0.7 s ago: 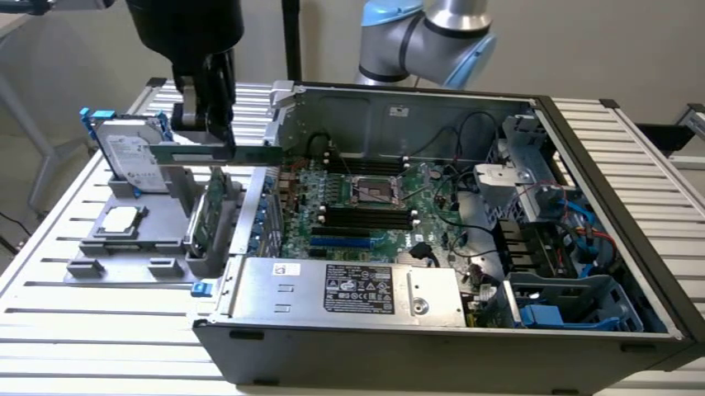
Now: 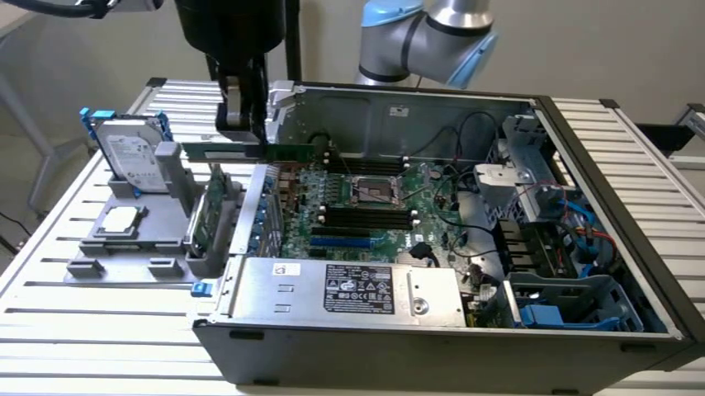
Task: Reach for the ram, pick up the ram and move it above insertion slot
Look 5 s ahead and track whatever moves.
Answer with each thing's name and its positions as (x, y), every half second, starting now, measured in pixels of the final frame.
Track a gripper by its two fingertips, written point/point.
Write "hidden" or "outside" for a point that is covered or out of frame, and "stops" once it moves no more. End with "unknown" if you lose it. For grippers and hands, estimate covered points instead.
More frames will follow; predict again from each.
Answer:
green RAM stick: (247, 153) (270, 152) (290, 149) (304, 143) (318, 138) (333, 133) (344, 131) (354, 130) (360, 130) (364, 131) (366, 131)
gripper: (271, 152)/(271, 154) (294, 151)/(294, 153) (315, 149)/(316, 151) (332, 145)/(333, 147) (343, 138)/(343, 140) (352, 132)/(352, 133) (361, 129)/(361, 131) (370, 129)/(370, 131) (376, 130)/(376, 132) (380, 130)/(380, 132) (382, 130)/(382, 132)

